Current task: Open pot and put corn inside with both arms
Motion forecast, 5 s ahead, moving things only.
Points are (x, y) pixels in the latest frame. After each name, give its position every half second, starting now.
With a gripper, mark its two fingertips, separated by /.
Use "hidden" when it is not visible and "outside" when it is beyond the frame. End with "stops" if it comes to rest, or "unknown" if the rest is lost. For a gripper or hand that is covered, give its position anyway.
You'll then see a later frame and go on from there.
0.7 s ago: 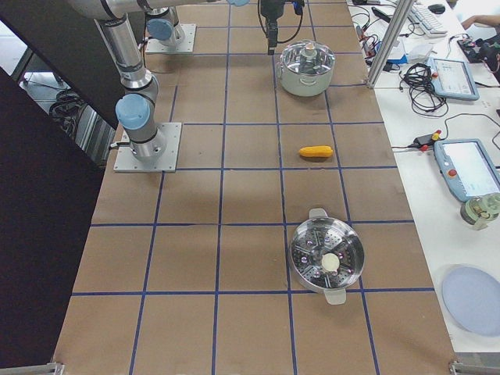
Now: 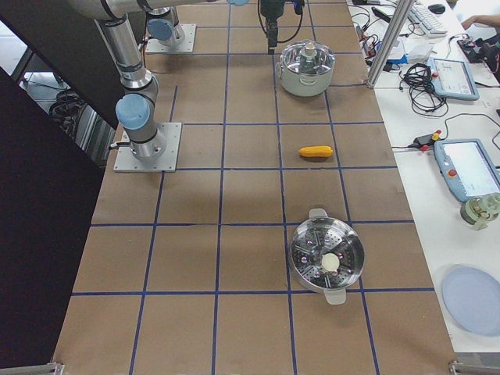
yellow corn cob: (316, 152) (316, 152) (316, 152) (316, 152) (316, 152) (316, 152) (316, 152) (319, 142) (326, 121) (321, 72) (316, 63)
glass pot lid: (308, 55) (308, 55) (308, 55) (308, 55) (308, 55) (308, 50) (308, 41) (305, 29) (299, 16) (298, 16) (297, 27)
left gripper: (271, 55)/(271, 50) (271, 55)/(271, 50) (274, 59)/(274, 55) (286, 80)/(286, 74) (299, 100)/(299, 94) (309, 122)/(309, 115) (318, 145)/(317, 138) (325, 146)/(324, 139) (331, 126)/(330, 119) (325, 76)/(324, 70) (319, 66)/(318, 60)
right gripper: outside outside (309, 17)/(308, 12) (309, 31)/(309, 25) (309, 45)/(309, 39) (310, 46)/(310, 40) (310, 38)/(310, 33) (307, 27)/(307, 22) (301, 12)/(301, 9) (299, 12)/(299, 9) (298, 24)/(298, 20)

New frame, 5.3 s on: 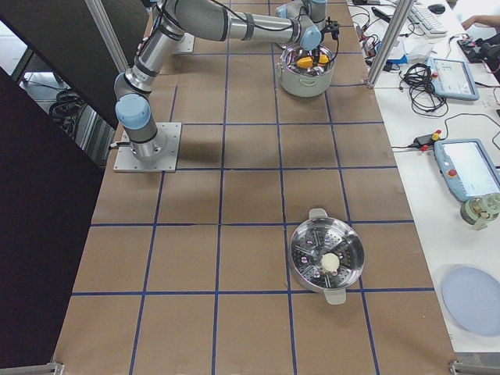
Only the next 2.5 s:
left gripper: (316, 65)/(315, 59) (308, 56)/(307, 50) (300, 47)/(300, 42) (292, 39)/(292, 34) (282, 45)/(282, 40) (278, 48)/(278, 43)

